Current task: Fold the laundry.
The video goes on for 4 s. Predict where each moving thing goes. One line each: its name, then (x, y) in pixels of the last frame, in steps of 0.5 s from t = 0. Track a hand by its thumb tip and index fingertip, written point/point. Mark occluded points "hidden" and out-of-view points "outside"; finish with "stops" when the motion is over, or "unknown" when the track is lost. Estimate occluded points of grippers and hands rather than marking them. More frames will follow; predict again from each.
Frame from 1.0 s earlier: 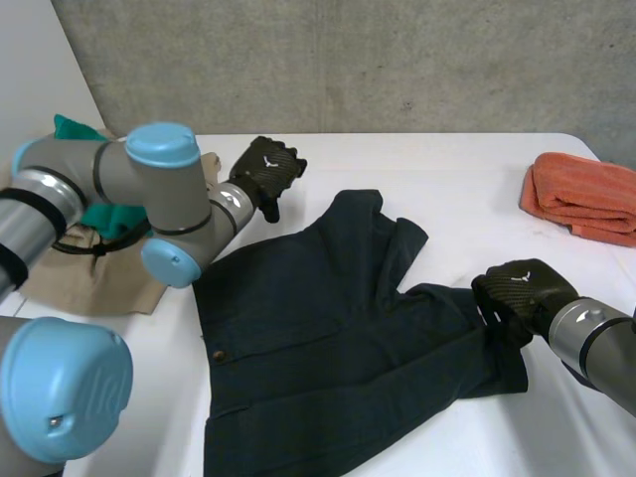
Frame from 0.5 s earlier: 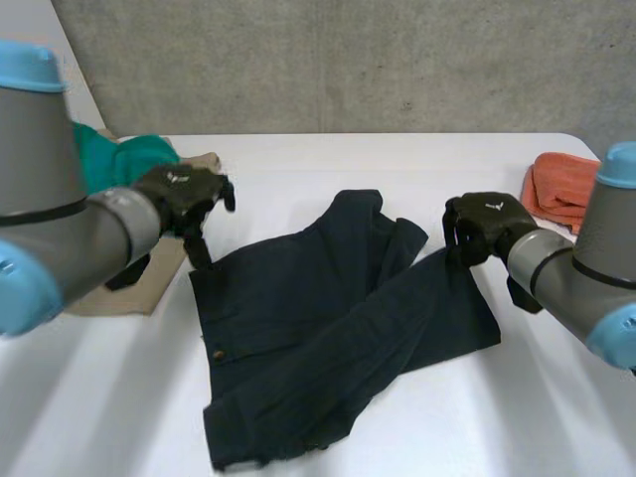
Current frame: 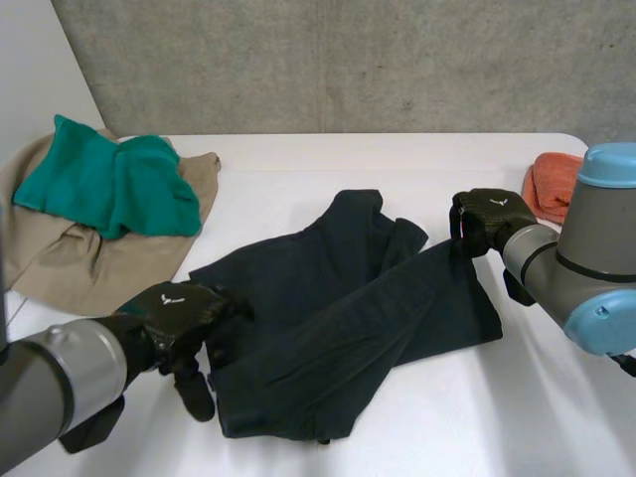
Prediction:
dark navy trousers: (336, 318) (336, 318) (265, 218) (316, 198) (326, 253) (326, 253) (363, 216) stops
left robot hand: (204, 415)/(249, 317) (224, 406)/(254, 376) (180, 136)/(203, 120) (369, 166)/(394, 112) (231, 170)/(256, 64) (164, 246)/(186, 148) (178, 264)/(200, 171) (209, 265)/(231, 176) (220, 265)/(243, 176)
right robot hand: (465, 253)/(455, 240) (465, 254)/(456, 241) (492, 270)/(483, 185) (525, 266)/(518, 182) (490, 265)/(469, 186) (378, 258)/(361, 230) (454, 159)/(448, 121) (488, 219)/(474, 148) (475, 233)/(461, 199)

